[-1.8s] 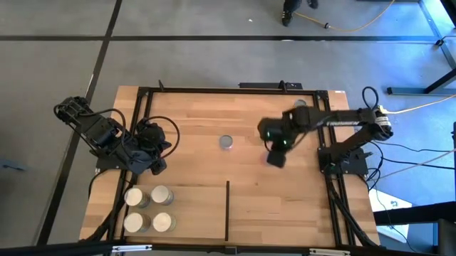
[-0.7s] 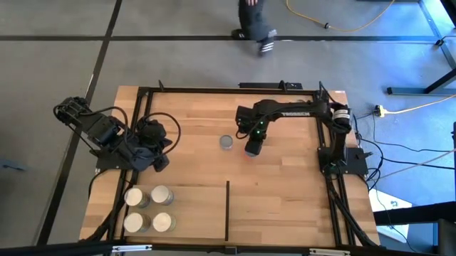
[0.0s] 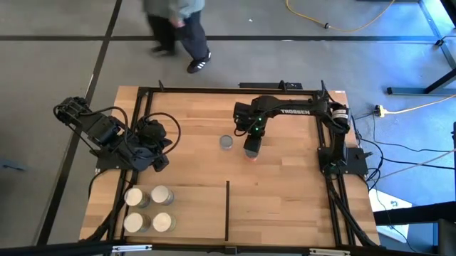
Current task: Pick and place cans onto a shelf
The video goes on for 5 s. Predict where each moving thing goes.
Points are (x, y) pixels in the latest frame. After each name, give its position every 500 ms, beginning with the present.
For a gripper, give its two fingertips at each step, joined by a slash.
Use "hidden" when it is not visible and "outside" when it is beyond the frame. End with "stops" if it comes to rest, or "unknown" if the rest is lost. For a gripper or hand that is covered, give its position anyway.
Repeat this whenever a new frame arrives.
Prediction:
robot's left gripper: (172, 142)/(172, 142) (173, 143)/(173, 143) (175, 133)/(176, 136) (191, 114)/(193, 118) (231, 128)/(229, 132) (243, 146)/(241, 149) (248, 155)/(245, 158) (250, 156)/(247, 158) (250, 157)/(248, 159) (248, 156)/(248, 156) (249, 152)/(249, 152)
robot's right gripper: (252, 145)/(253, 143) (249, 138)/(248, 135) (255, 132)/(254, 129) (269, 115)/(269, 111) (275, 107)/(275, 104) stops

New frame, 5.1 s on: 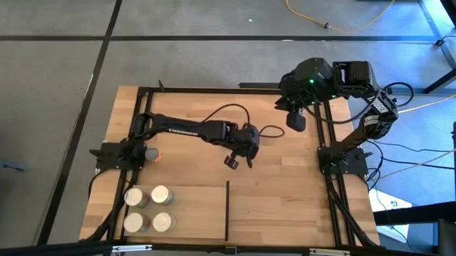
robot's left gripper: (249, 149)/(249, 149) (241, 142)/(241, 142) (219, 150)/(219, 150) (203, 175)/(203, 175) (193, 207)/(193, 207) (196, 229)/(196, 229) (192, 228)/(192, 228) (192, 228)/(192, 228) (194, 232)/(194, 234) stops

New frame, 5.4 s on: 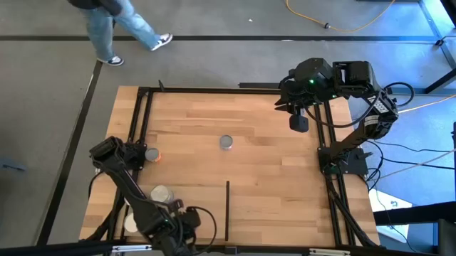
robot's left gripper: (194, 227)/(195, 230) (195, 213)/(196, 215) (192, 192)/(193, 195) (198, 172)/(199, 174) (195, 121)/(197, 124) (193, 111)/(196, 113) stops
robot's right gripper: (275, 110)/(275, 106) (275, 105)/(276, 102) (279, 93)/(280, 90) (285, 92)/(287, 90) (296, 99)/(298, 97) (294, 105)/(296, 104) stops

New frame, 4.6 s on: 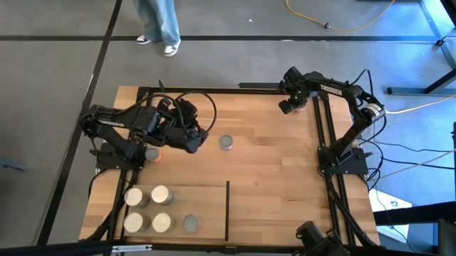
orange patterned can with silver lid: (299, 106) (299, 105) (296, 100) hidden hidden (239, 132) (216, 155) (208, 162) hidden hidden hidden
robot's left gripper: (194, 113)/(197, 115) (194, 113)/(197, 115) (194, 113)/(197, 115) (194, 114)/(197, 116) (194, 118)/(197, 120) (189, 122)/(191, 124) (188, 131)/(190, 133) (187, 135)/(189, 137) stops
robot's right gripper: (294, 108)/(295, 107) (293, 107)/(294, 106) (291, 100)/(291, 99) (283, 104)/(283, 104) (265, 115)/(266, 114) (245, 137)/(245, 137) (220, 159)/(220, 158) (215, 170)/(215, 169) stops

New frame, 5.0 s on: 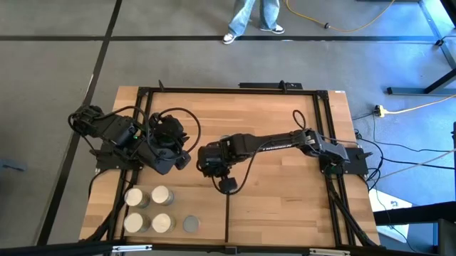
robot's left gripper: (187, 135)/(189, 137) (187, 135)/(189, 137) (187, 135)/(189, 138) (187, 135)/(189, 138) (187, 135)/(189, 138) (187, 139)/(188, 142) (199, 135)/(199, 139) (211, 140)/(211, 141) (225, 138)/(224, 141) (234, 160)/(231, 161) (232, 164)/(230, 165)
robot's right gripper: (214, 173)/(214, 173) (231, 157)/(231, 157) (238, 161)/(238, 160) (240, 166)/(240, 165) (244, 166)/(242, 163) (238, 158)/(236, 154) (261, 139)/(259, 134) (295, 127)/(293, 121) (305, 124)/(303, 118) stops

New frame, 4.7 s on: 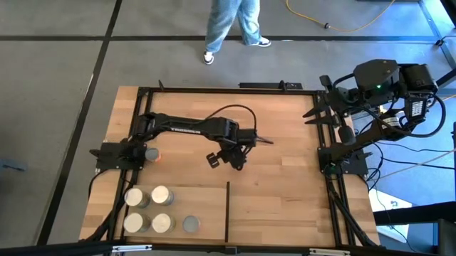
robot's left gripper: (234, 160)/(232, 162) (234, 166)/(231, 167) (235, 164)/(233, 166) (234, 165)/(232, 167) (234, 163)/(234, 164) (233, 159)/(233, 159) (223, 145)/(223, 145) (208, 153)/(208, 153) (195, 178)/(195, 178) (190, 196)/(190, 196) (189, 202)/(189, 202)

